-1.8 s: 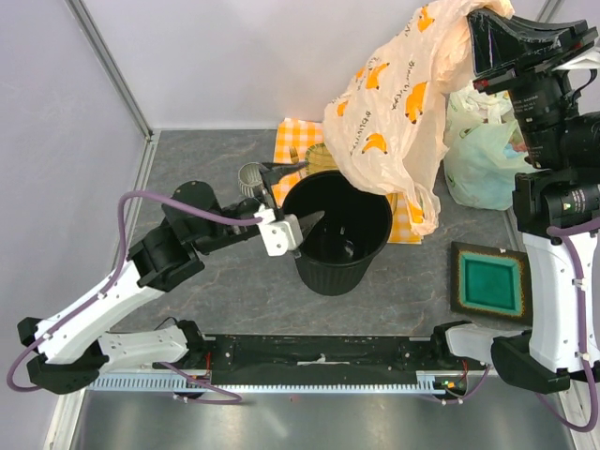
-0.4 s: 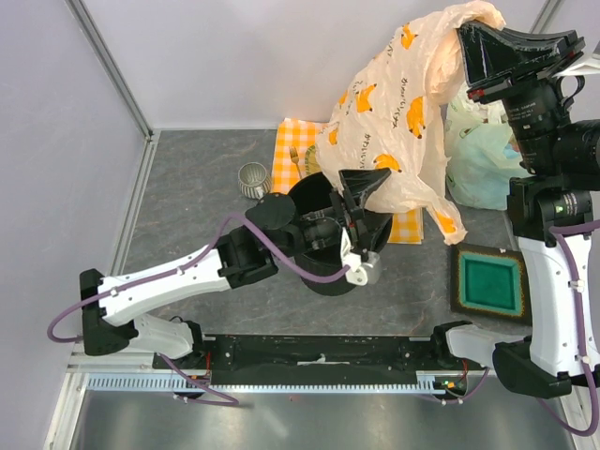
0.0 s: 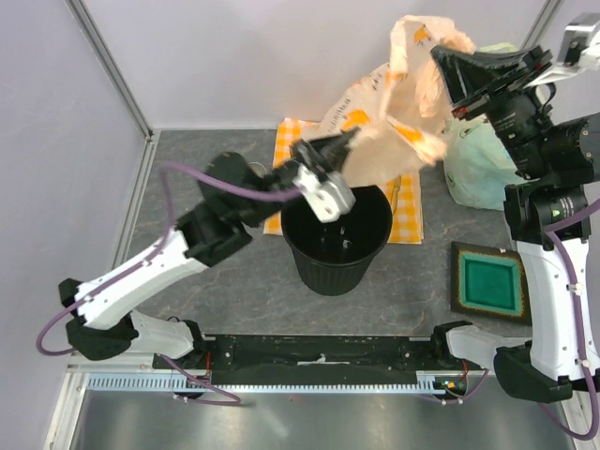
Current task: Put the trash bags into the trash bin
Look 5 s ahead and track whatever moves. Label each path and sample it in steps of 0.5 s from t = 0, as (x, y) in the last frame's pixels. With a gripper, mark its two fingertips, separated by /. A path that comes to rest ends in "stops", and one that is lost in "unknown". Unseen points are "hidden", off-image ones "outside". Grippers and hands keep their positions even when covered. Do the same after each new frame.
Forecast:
peach banana-print plastic bag: (389, 114) (350, 142) (353, 169) (361, 193) (357, 194) (366, 207) (369, 211) (356, 217) (348, 217) (345, 217) (341, 217)
robot's left gripper: (363, 131)/(363, 131) (319, 86)/(319, 86) (354, 113)/(354, 113) (358, 160)/(358, 161) (249, 136)/(270, 170) (304, 206)/(305, 213) (316, 211)/(319, 232) (276, 158)/(290, 184) (289, 179)/(295, 185) (292, 174)/(292, 174) (267, 144)/(288, 163)
robot's right gripper: (438, 45)/(438, 45) (401, 120)/(401, 120) (418, 156)/(418, 156) (415, 166)/(415, 166) (416, 151)/(416, 151) (413, 144)/(413, 144) (397, 147)/(397, 147) (380, 154)/(380, 154) (356, 164)/(356, 164) (347, 149)/(347, 149) (346, 148)/(346, 148)

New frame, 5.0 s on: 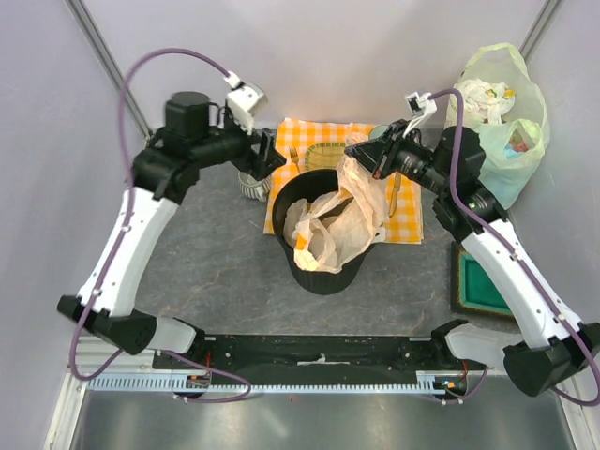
peach banana-print plastic bag: (341, 217) (340, 217) (330, 214) (331, 228) (335, 229) (341, 231) (340, 233) (335, 233) (331, 235) (326, 225) (322, 216)
robot's left gripper: (266, 141)/(287, 160) (305, 185)/(316, 221) (279, 203)/(280, 204) (260, 201)/(274, 229) (296, 197)/(295, 242) (289, 270)/(288, 274) (280, 283)/(280, 283) (290, 244)/(286, 275) (294, 215)/(298, 237) (276, 185)/(281, 191) (273, 177)/(274, 177)
robot's right gripper: (347, 149)/(347, 149) (342, 156)/(342, 156) (362, 171)/(362, 171) (387, 205)/(387, 205) (381, 208)/(381, 208) (387, 213)/(387, 213) (389, 223)/(389, 223) (387, 204)/(390, 201) (388, 195)/(388, 195) (387, 184)/(387, 184) (383, 170)/(383, 170)

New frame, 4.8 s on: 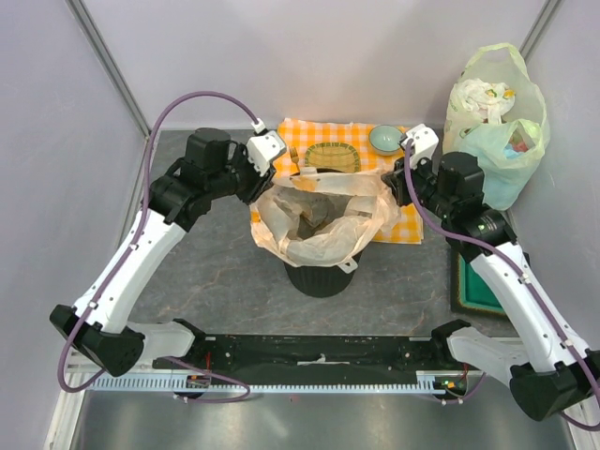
peach banana-print plastic bag: (322, 218) (320, 212) (319, 217) (319, 221) (320, 222) (322, 222) (323, 223) (326, 227) (328, 230) (322, 226) (316, 222)
black trash bin: (322, 233) (324, 231) (325, 233) (326, 234) (326, 234) (326, 234) (327, 236) (329, 239) (331, 243) (323, 239) (316, 236)
robot's left gripper: (266, 174)/(273, 183) (279, 181)/(279, 181) (281, 197)/(281, 197) (285, 203)/(285, 203) (288, 205)/(288, 205) (290, 208)/(290, 208) (289, 208)/(289, 208) (283, 206)/(284, 206) (260, 180)/(277, 192) (288, 186)/(302, 201) (290, 192)/(290, 192)
robot's right gripper: (384, 175)/(384, 175) (376, 174)/(376, 174) (369, 191)/(369, 191) (370, 195)/(370, 195) (367, 194)/(368, 194) (368, 194)/(370, 193) (378, 189)/(378, 189) (379, 200)/(379, 200) (378, 203)/(378, 203) (376, 197)/(393, 191) (383, 183)/(411, 175)

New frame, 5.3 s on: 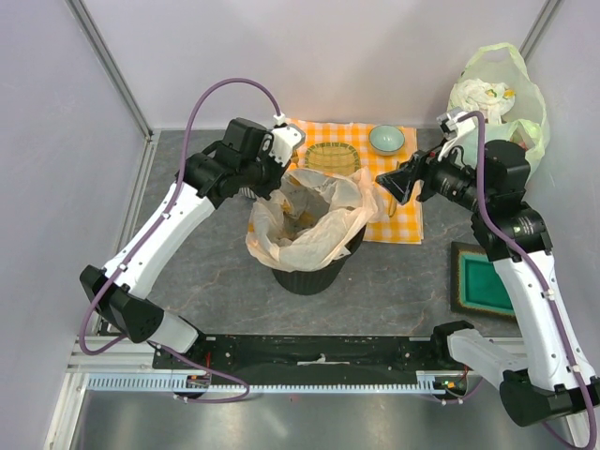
robot's left gripper: (278, 183)/(278, 183) (276, 183)/(276, 183) (269, 185)/(269, 185) (274, 183)/(274, 183) (297, 173)/(298, 174) (280, 164)/(291, 182) (248, 225)/(257, 227) (260, 234)/(266, 231) (263, 231)/(263, 231) (262, 239)/(262, 239) (257, 248)/(257, 248)
robot's right gripper: (378, 177)/(400, 165) (360, 197)/(377, 190) (378, 215)/(378, 215) (369, 244)/(369, 244) (363, 256)/(376, 242) (382, 230)/(402, 207) (383, 205)/(394, 201) (368, 213)/(373, 211) (372, 237)/(372, 237) (373, 247)/(373, 247) (375, 255)/(375, 255)

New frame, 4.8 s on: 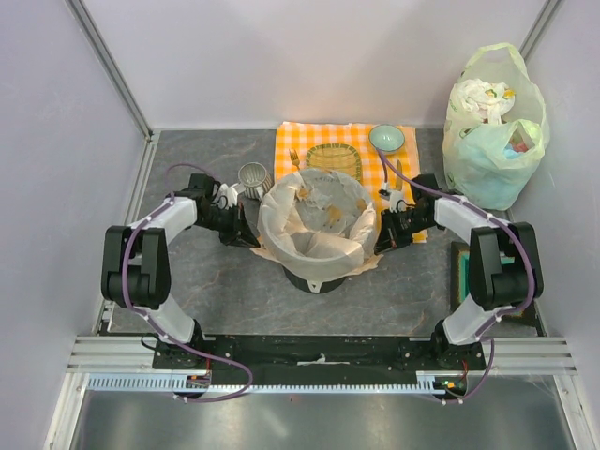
robot's left gripper: (259, 245)/(259, 245) (253, 251)/(253, 251) (247, 251)/(247, 251) (231, 253)/(247, 250) (183, 204)/(209, 200) (201, 195)/(221, 194) (193, 151)/(218, 160) (201, 151)/(221, 158) (202, 153)/(222, 159) (203, 153)/(222, 158) (200, 141)/(220, 147)
robot's right gripper: (375, 253)/(375, 253) (376, 257)/(376, 257) (379, 256)/(379, 256) (376, 250)/(388, 246) (404, 226)/(432, 217) (396, 240)/(418, 230) (376, 179)/(391, 142) (325, 234)/(327, 220) (324, 247)/(326, 240) (327, 260)/(328, 255) (319, 245)/(321, 238)

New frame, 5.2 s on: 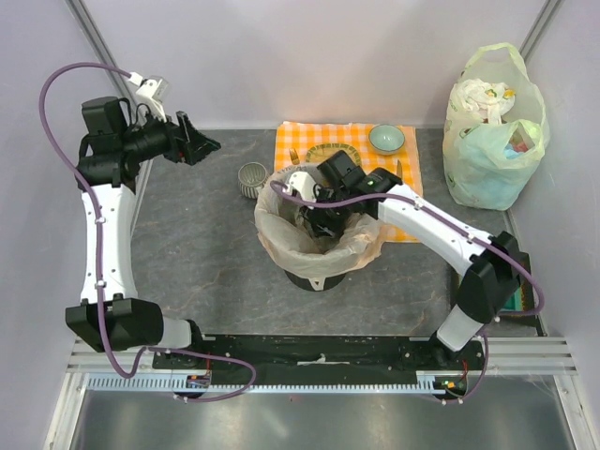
peach banana-print plastic bag: (318, 222) (318, 221) (320, 222) (319, 219) (318, 217) (316, 214) (314, 211) (313, 211) (311, 213) stops
robot's left gripper: (201, 137)/(220, 144) (300, 173)/(307, 202) (299, 227)/(302, 255) (295, 237)/(298, 264) (293, 246)/(295, 272) (290, 243)/(293, 270) (286, 233)/(290, 261) (298, 211)/(304, 241) (271, 183)/(281, 201) (253, 231)/(255, 233) (262, 238)/(262, 238)
robot's right gripper: (315, 235)/(318, 228) (365, 143)/(376, 136) (388, 149)/(421, 143) (391, 150)/(425, 146) (389, 152)/(422, 147) (383, 156)/(414, 150) (376, 164)/(404, 156) (371, 166)/(395, 157) (345, 179)/(366, 167) (318, 187)/(331, 169) (315, 239)/(318, 219)

